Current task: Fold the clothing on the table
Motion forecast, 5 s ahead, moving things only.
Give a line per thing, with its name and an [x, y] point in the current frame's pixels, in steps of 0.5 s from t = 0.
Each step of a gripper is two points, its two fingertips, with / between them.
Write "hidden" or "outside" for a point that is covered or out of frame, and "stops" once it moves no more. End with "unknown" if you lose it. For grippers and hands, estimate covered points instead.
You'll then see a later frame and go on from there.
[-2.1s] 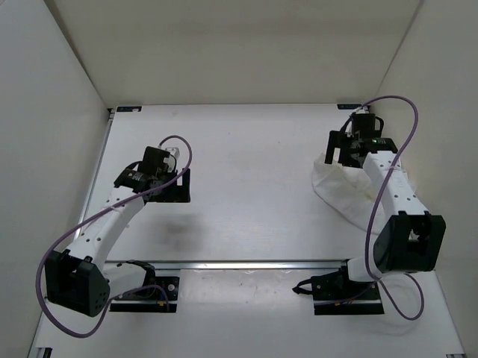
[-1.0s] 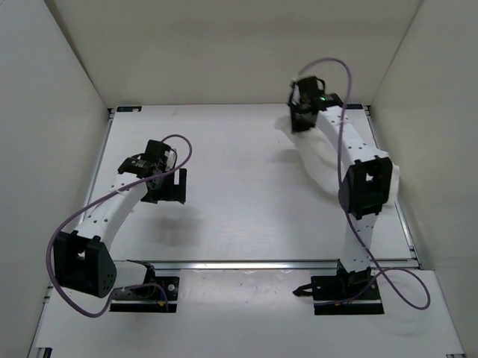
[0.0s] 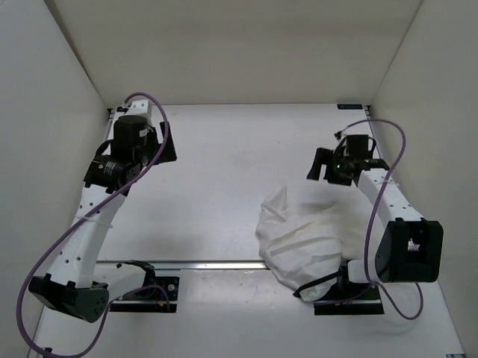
white pleated skirt: [311, 243] [311, 243] [311, 243] [276, 211] [217, 176] [216, 174] [216, 174] [216, 174] [219, 183] [224, 197] [224, 197]
robot's left gripper: [147, 147]/[176, 144] [194, 166]/[218, 169] [186, 164]/[210, 166] [178, 163]/[203, 165] [163, 162]/[190, 161] [168, 168]/[193, 167] [172, 154]/[196, 153] [182, 170]/[193, 170] [203, 195]/[203, 195] [173, 174]/[196, 172] [187, 176]/[202, 173]
robot's right gripper: [308, 177]/[326, 181] [295, 200]/[313, 201] [295, 230]/[295, 230] [245, 179]/[245, 179] [219, 166]/[227, 164] [288, 141]/[312, 138] [285, 182]/[305, 183] [252, 154]/[272, 152] [247, 162]/[266, 161] [248, 148]/[266, 147] [239, 158]/[255, 154]

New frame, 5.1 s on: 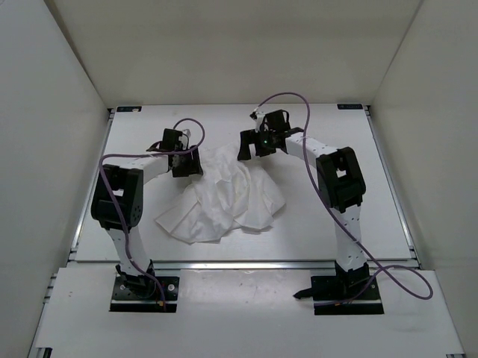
white pleated skirt: [224, 197] [227, 191] [221, 176] [215, 160] [237, 180] [262, 202] [274, 213] [273, 208] [263, 156] [251, 134] [244, 139]
robot's left gripper: [187, 175]/[202, 173] [185, 167]/[205, 162] [197, 149]/[212, 142] [182, 132]/[193, 124] [187, 120]/[202, 117] [228, 161]/[246, 166] [243, 171]/[258, 176] [253, 174]/[253, 174] [225, 96]/[226, 96] [208, 99]/[208, 99] [202, 101]/[202, 101]
robot's right gripper: [238, 160]/[254, 155] [248, 154]/[248, 154] [243, 122]/[243, 122] [218, 117]/[218, 117] [290, 179]/[293, 180] [304, 172]/[320, 179] [316, 186]/[318, 187] [316, 179]/[316, 179] [305, 103]/[305, 103] stops

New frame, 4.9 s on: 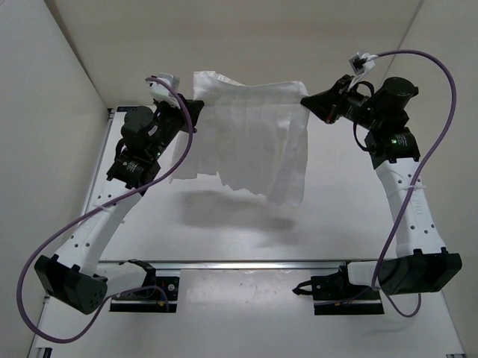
white pleated skirt: [246, 136] [239, 149] [238, 168] [243, 204] [245, 195] [245, 195] [245, 195] [245, 194] [250, 180] [253, 155] [249, 169]
robot's left gripper: [202, 96]/[202, 97] [199, 119]/[199, 119] [193, 121]/[193, 121] [207, 164]/[207, 164] [188, 141]/[211, 138] [199, 141]/[216, 139] [206, 145]/[222, 143] [212, 148]/[224, 146] [219, 146]/[219, 146] [224, 99]/[225, 99] [211, 162]/[211, 162]
robot's right gripper: [305, 101]/[305, 101] [295, 124]/[295, 124] [304, 130]/[304, 130] [289, 163]/[289, 163] [289, 136]/[303, 137] [280, 139]/[293, 141] [278, 148]/[291, 150] [279, 150]/[285, 151] [279, 145]/[279, 145] [296, 84]/[296, 84] [291, 174]/[291, 174]

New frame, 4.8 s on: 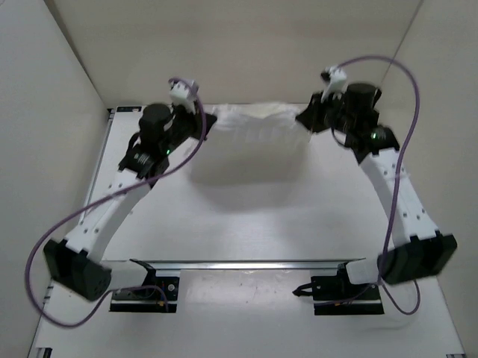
white pleated skirt: [254, 138] [242, 204] [250, 162] [253, 160] [253, 173] [253, 190] [252, 203] [252, 203] [251, 202] [256, 190] [258, 180]
robot's left gripper: [217, 114]/[218, 114] [204, 176]/[204, 176] [211, 102]/[212, 102] [213, 126]/[214, 126] [209, 173]/[209, 174] [221, 180]/[221, 180] [198, 177]/[216, 175] [204, 176]/[217, 177] [195, 203]/[208, 204] [202, 200]/[213, 201] [233, 185]/[243, 185]
robot's right gripper: [298, 118]/[298, 118] [286, 177]/[286, 177] [284, 95]/[284, 95] [294, 129]/[294, 129] [288, 180]/[288, 180] [291, 190]/[291, 190] [291, 172]/[308, 173] [295, 208]/[316, 209] [293, 211]/[313, 214] [298, 203]/[298, 203] [277, 146]/[277, 146]

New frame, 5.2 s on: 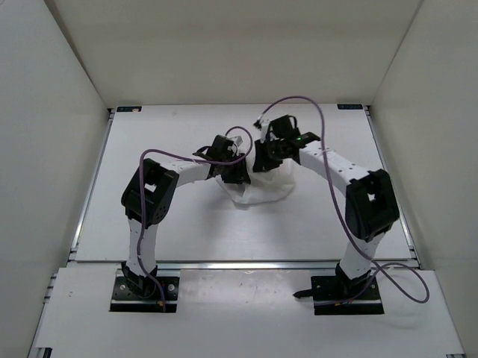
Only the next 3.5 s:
white pleated skirt: [258, 177] [251, 179] [246, 180] [243, 181] [243, 181] [245, 181] stops
robot's left gripper: [240, 183]/[249, 182] [233, 187]/[243, 184] [205, 159]/[214, 154] [211, 171]/[220, 166] [214, 174]/[224, 170] [236, 184]/[236, 184] [221, 201]/[221, 201] [193, 159]/[215, 154]
robot's right gripper: [255, 171]/[255, 171] [242, 173]/[250, 171] [269, 151]/[270, 151] [241, 174]/[241, 174] [232, 189]/[232, 189] [252, 170]/[252, 170] [259, 190]/[259, 190] [269, 140]/[283, 138]

